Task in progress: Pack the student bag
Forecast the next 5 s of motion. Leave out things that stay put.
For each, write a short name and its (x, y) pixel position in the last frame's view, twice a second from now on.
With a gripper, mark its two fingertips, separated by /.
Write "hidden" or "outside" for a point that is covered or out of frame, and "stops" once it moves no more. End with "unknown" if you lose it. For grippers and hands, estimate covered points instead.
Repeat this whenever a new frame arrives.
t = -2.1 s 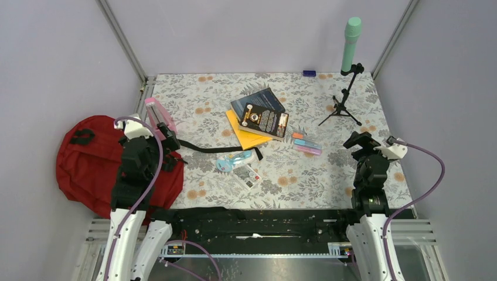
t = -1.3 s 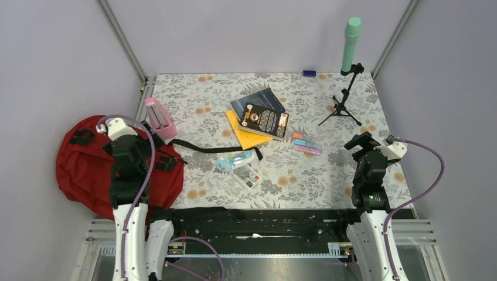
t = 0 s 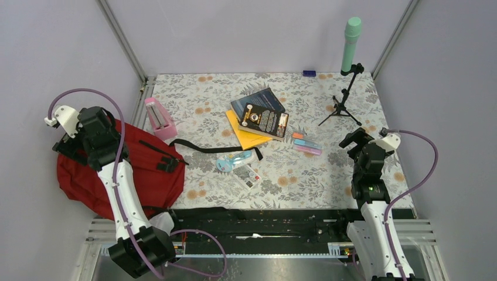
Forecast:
red backpack: (118, 168) (120, 168) (120, 167) (115, 160) (118, 151) (159, 145) (197, 132) (220, 129) (216, 136) (233, 136) (258, 134)
robot's left gripper: (72, 153)/(89, 131) (76, 150)/(89, 132) (84, 140)/(84, 140) (73, 126)/(73, 126) (85, 105)/(85, 105) (134, 95)/(134, 95) (183, 86)/(183, 86) (205, 91)/(205, 91) (207, 99)/(207, 99) (210, 101)/(210, 101) (209, 94)/(209, 94)
robot's right gripper: (348, 134)/(367, 146) (347, 135)/(365, 147) (346, 135)/(364, 147) (346, 133)/(365, 144) (343, 133)/(361, 143) (330, 132)/(348, 138) (296, 136)/(311, 132) (260, 144)/(271, 130) (250, 146)/(262, 133) (249, 144)/(251, 141) (278, 121)/(278, 121)

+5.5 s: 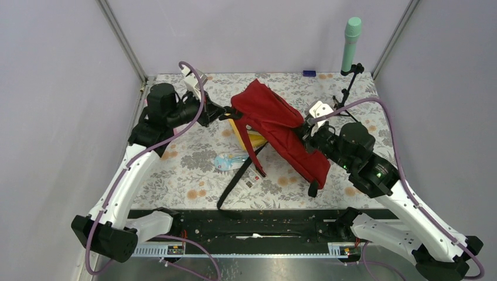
red backpack: (281, 132) (272, 149) (266, 165) stops
robot's left gripper: (225, 109)/(225, 109) (202, 134)/(214, 137) (172, 138)/(196, 138) (193, 146)/(214, 147) (198, 135)/(219, 135) (204, 143)/(221, 142) (207, 145)/(220, 145) (211, 146)/(218, 146) (216, 146)/(216, 146) stops
robot's right gripper: (291, 125)/(291, 125) (262, 155)/(268, 148) (258, 157)/(274, 144) (283, 149)/(303, 145) (268, 130)/(287, 127) (251, 122)/(263, 121) (253, 124)/(261, 123) (254, 124)/(259, 124) (256, 122)/(256, 122) (249, 119)/(249, 119) (234, 118)/(234, 118)

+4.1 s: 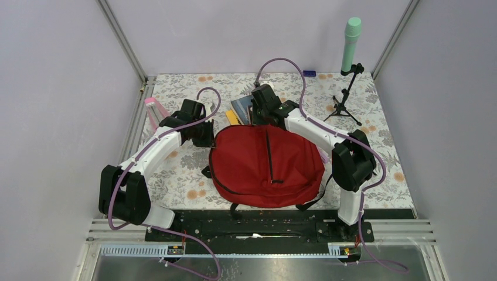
robot's left gripper: (216, 146)/(216, 146) (217, 147)/(217, 147) (218, 148)/(218, 148) (218, 148)/(218, 148) (215, 145)/(218, 145) (192, 135)/(211, 136) (214, 133)/(228, 135) (202, 133)/(216, 136) (206, 134)/(220, 139) (210, 135)/(217, 137) (214, 138)/(216, 138)
robot's right gripper: (254, 120)/(254, 120) (246, 119)/(246, 119) (230, 120)/(230, 120) (221, 122)/(221, 122) (211, 125)/(211, 125) (204, 128)/(212, 126) (227, 125)/(241, 123) (270, 129)/(286, 130) (271, 136)/(287, 137) (271, 137)/(285, 138) (267, 139)/(281, 139)

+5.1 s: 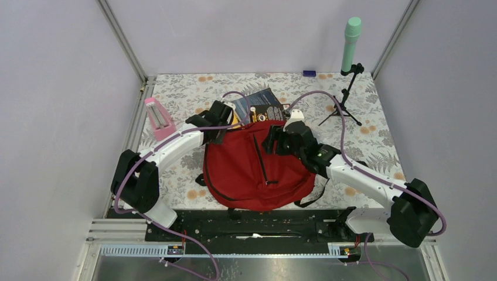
robot's left gripper: (214, 138)/(214, 138) (214, 133)/(214, 133) (212, 133)/(212, 133) (211, 132)/(211, 132) (205, 133)/(205, 133) (202, 139)/(202, 139) (205, 150)/(205, 150) (208, 154)/(208, 154) stops
robot's right gripper: (262, 144)/(277, 143) (253, 150)/(268, 146) (247, 140)/(263, 135) (256, 136)/(256, 136) (256, 135)/(256, 135) (256, 135)/(256, 135) (257, 133)/(257, 133) (246, 135)/(263, 129) (232, 141)/(243, 125) (231, 133)/(238, 116) (231, 140)/(236, 123)

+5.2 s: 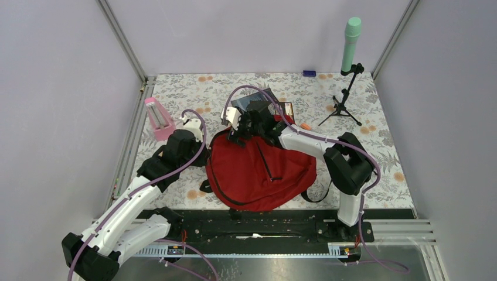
robot's left gripper: (209, 153)/(209, 153) (209, 153)/(209, 153) (213, 159)/(213, 159) (213, 162)/(213, 162) (216, 169)/(216, 169) (218, 170)/(218, 170) (216, 168)/(216, 168) (215, 168)/(215, 168) (215, 168)/(215, 168) (217, 171)/(218, 171) (222, 172)/(222, 172)
robot's right gripper: (230, 139)/(235, 122) (232, 129)/(232, 129) (237, 125)/(237, 125) (239, 121)/(239, 121) (241, 118)/(241, 118) (233, 114)/(245, 111) (214, 138)/(227, 139) (209, 145)/(218, 145) (212, 147)/(213, 147) (212, 142)/(212, 142) (211, 135)/(211, 135)

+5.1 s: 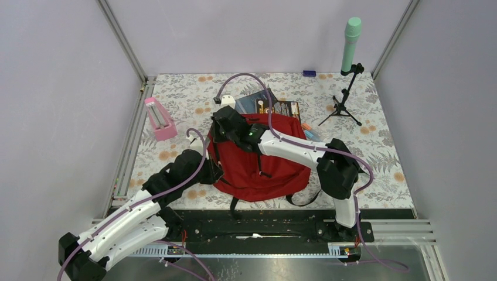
red backpack: (259, 157) (260, 152) (259, 151) (257, 149) (254, 146) (252, 143) stops
robot's left gripper: (223, 172)/(223, 172) (223, 175)/(223, 175) (224, 178)/(224, 178) (228, 179)/(229, 179) (231, 174)/(231, 174) (232, 174)/(232, 174) (213, 160)/(235, 162) (182, 134)/(202, 131) (193, 134)/(204, 133) (197, 136)/(203, 135) (196, 136)/(202, 136)
robot's right gripper: (212, 131)/(212, 131) (219, 118)/(219, 118) (218, 115)/(218, 115) (218, 110)/(218, 110) (216, 101)/(216, 101) (216, 99)/(216, 99) (217, 112)/(229, 110) (223, 129)/(239, 124) (245, 143)/(261, 138) (259, 150)/(275, 145) (260, 151)/(276, 147)

